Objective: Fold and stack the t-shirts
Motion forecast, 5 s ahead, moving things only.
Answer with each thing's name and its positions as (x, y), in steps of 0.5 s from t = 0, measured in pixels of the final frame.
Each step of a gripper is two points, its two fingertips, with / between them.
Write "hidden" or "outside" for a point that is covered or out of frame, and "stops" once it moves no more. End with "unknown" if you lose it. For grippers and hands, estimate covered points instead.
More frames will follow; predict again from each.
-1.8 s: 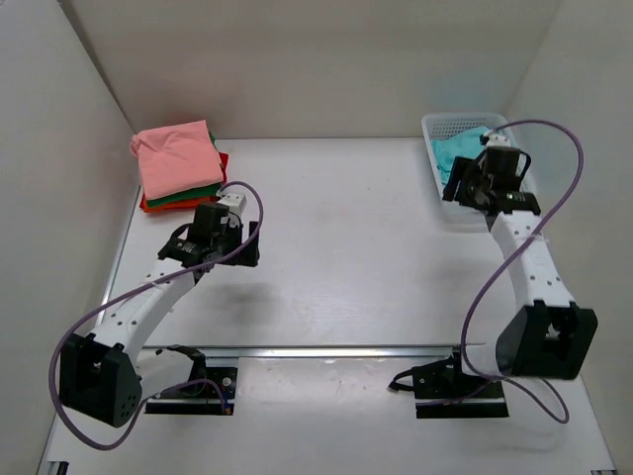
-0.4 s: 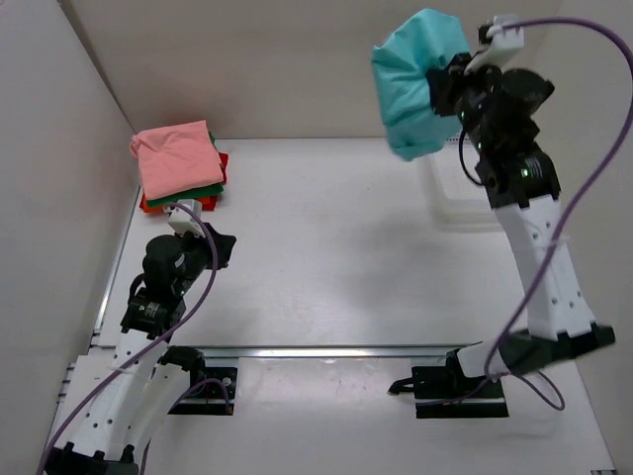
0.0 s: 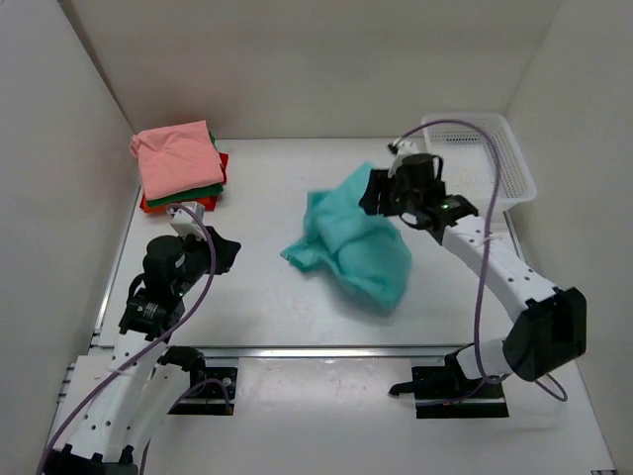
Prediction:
teal t-shirt: (352, 240) (356, 253) (360, 259) (340, 250) (338, 233) (332, 244) (313, 266) (307, 271) (280, 273) (270, 264) (266, 278)
robot's left gripper: (235, 243)/(240, 243) (272, 276)/(282, 276) (298, 261)/(304, 260) (254, 226)/(254, 226) (218, 205)/(218, 205) (224, 177)/(224, 177) (242, 209)/(242, 209) (234, 220)/(234, 220) (209, 196)/(209, 196) (152, 189)/(152, 189) (210, 144)/(210, 144)
robot's right gripper: (360, 202)/(378, 201) (357, 259)/(375, 257) (330, 259)/(348, 255) (370, 230)/(373, 230) (425, 227)/(428, 227) (419, 205)/(428, 206) (321, 289)/(330, 282) (291, 337)/(293, 335) (314, 289)/(316, 287) (388, 218)/(391, 217) (430, 140)/(433, 140)

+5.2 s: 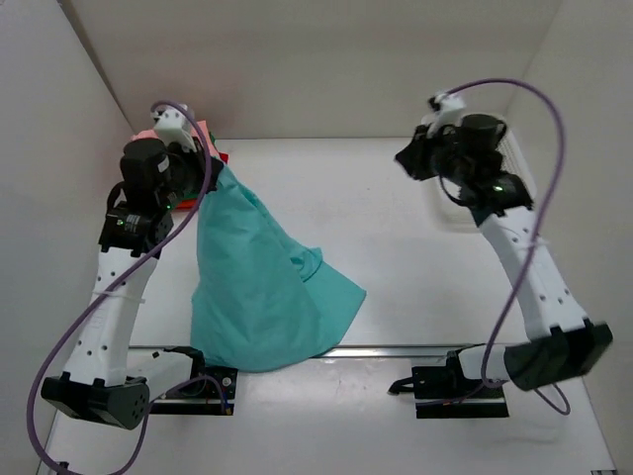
teal t-shirt: (263, 288) (267, 300) (267, 287) (267, 246) (294, 198) (317, 149) (324, 166) (311, 266) (309, 287) (307, 274) (315, 236)
robot's left gripper: (221, 161)/(221, 161) (220, 213)/(220, 213) (212, 219)/(212, 219) (198, 190)/(198, 190) (204, 140)/(204, 140) (219, 79)/(219, 79) (243, 197)/(243, 197) (235, 265)/(247, 265) (252, 253)/(261, 251) (269, 214)/(276, 212) (272, 174)/(279, 171)
robot's right gripper: (394, 157)/(398, 156) (313, 252)/(324, 245) (293, 254)/(295, 252) (335, 175)/(338, 173) (411, 148)/(414, 147) (398, 91)/(401, 90) (411, 189)/(414, 188) (409, 254)/(429, 257) (384, 282)/(401, 283) (375, 240)/(393, 241) (382, 194)/(401, 193)

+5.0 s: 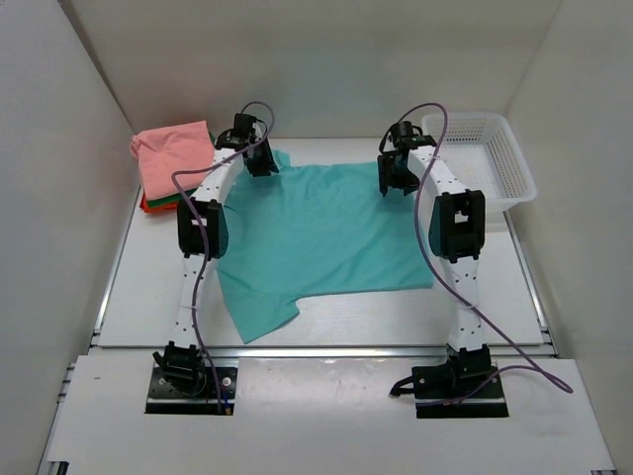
teal t-shirt: (315, 234) (315, 234) (315, 234) (315, 234) (315, 234) (317, 233) (318, 228) (317, 222) (318, 219) (318, 216) (322, 234)
robot's left gripper: (271, 173)/(278, 171) (236, 212)/(245, 211) (236, 295)/(245, 294) (234, 312)/(245, 310) (247, 314)/(247, 314) (246, 310)/(246, 310) (235, 275)/(235, 275) (237, 236)/(237, 236) (233, 228)/(237, 227) (246, 233)/(250, 232) (263, 268)/(263, 268)
robot's right gripper: (384, 194)/(403, 193) (402, 220)/(427, 219) (415, 279)/(438, 283) (407, 268)/(431, 272) (406, 265)/(432, 268) (420, 283)/(423, 283) (422, 282)/(425, 282) (422, 260)/(425, 260) (408, 222)/(431, 222) (389, 229)/(408, 228) (381, 264)/(401, 264)

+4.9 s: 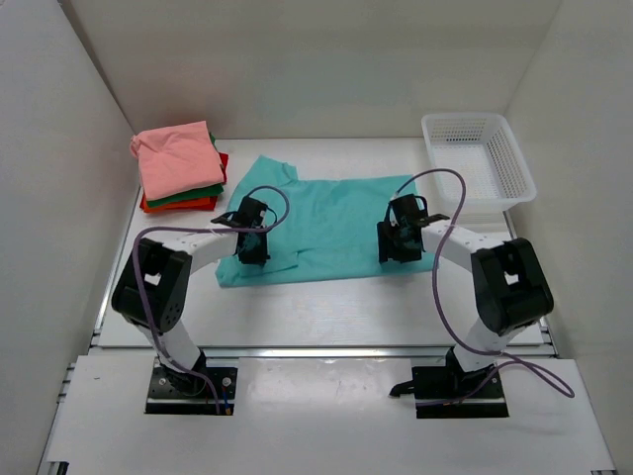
teal t-shirt: (322, 229) (321, 271) (321, 272) (321, 272) (321, 272) (321, 272) (321, 273) (321, 275) (321, 275) (322, 275) (322, 284)
robot's left gripper: (263, 264)/(263, 264) (247, 295)/(249, 294) (225, 233)/(238, 229) (230, 216)/(246, 213) (244, 217)/(244, 217) (242, 222)/(242, 222) (234, 220)/(234, 220) (229, 244)/(229, 244) (227, 228)/(236, 227) (240, 231)/(240, 231) (234, 244)/(234, 244)
robot's right gripper: (380, 261)/(400, 261) (390, 300)/(411, 302) (392, 239)/(417, 242) (392, 224)/(417, 226) (389, 215)/(415, 217) (398, 215)/(401, 215) (400, 210)/(402, 210) (404, 231)/(407, 231) (402, 229)/(404, 229) (401, 229)/(404, 229) (409, 232)/(412, 232)

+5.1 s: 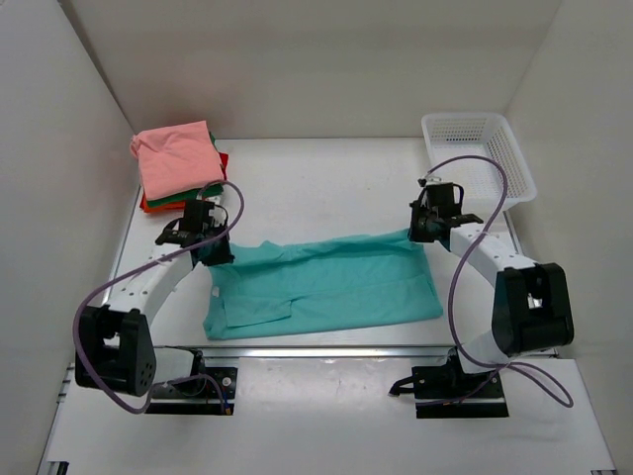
teal t-shirt: (322, 286) (322, 290) (322, 293) (327, 280) (333, 261) (319, 250) (303, 242) (303, 242) (303, 243) (305, 250) (308, 236)
robot's left gripper: (231, 258)/(231, 258) (229, 271)/(229, 271) (228, 275)/(231, 275) (249, 291)/(250, 291) (295, 228)/(295, 228) (297, 186)/(297, 186) (315, 164)/(317, 164) (269, 258)/(275, 258) (265, 317)/(271, 316) (270, 327)/(270, 327) (272, 305)/(272, 305)
robot's right gripper: (409, 234)/(412, 234) (418, 255)/(421, 255) (411, 273)/(427, 276) (397, 258)/(412, 259) (388, 273)/(405, 275) (314, 302)/(330, 302) (301, 295)/(312, 291) (347, 290)/(366, 290) (328, 317)/(347, 317) (332, 332)/(335, 331) (338, 311)/(341, 311)

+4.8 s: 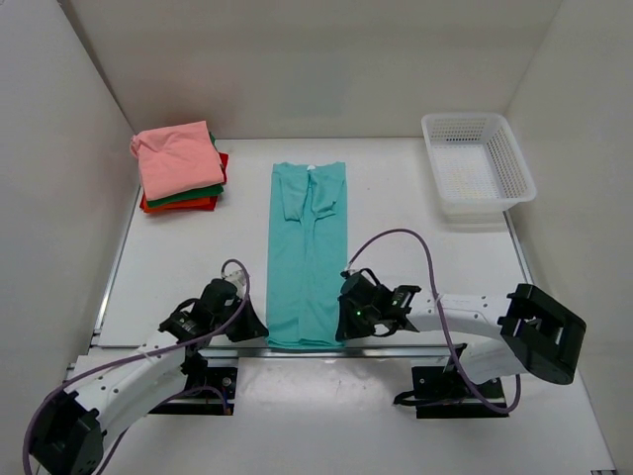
teal t-shirt: (308, 256) (309, 222) (310, 213) (311, 211) (310, 214) (311, 242) (311, 233) (315, 211) (318, 206) (318, 208) (317, 211)
robot's left gripper: (267, 331)/(267, 331) (277, 256)/(277, 256) (258, 221)/(264, 218) (270, 273)/(280, 270) (284, 257)/(284, 257) (272, 298)/(272, 298) (272, 232)/(272, 232) (259, 193)/(267, 187) (268, 201)/(279, 195) (279, 229)/(287, 223) (280, 241)/(285, 237)
robot's right gripper: (337, 336)/(340, 336) (337, 255)/(339, 256) (336, 212)/(352, 215) (342, 269)/(361, 271) (341, 262)/(344, 263) (343, 312)/(346, 312) (344, 239)/(347, 239) (351, 194)/(366, 196) (345, 199)/(354, 199) (309, 218)/(311, 218) (306, 234)/(308, 233)

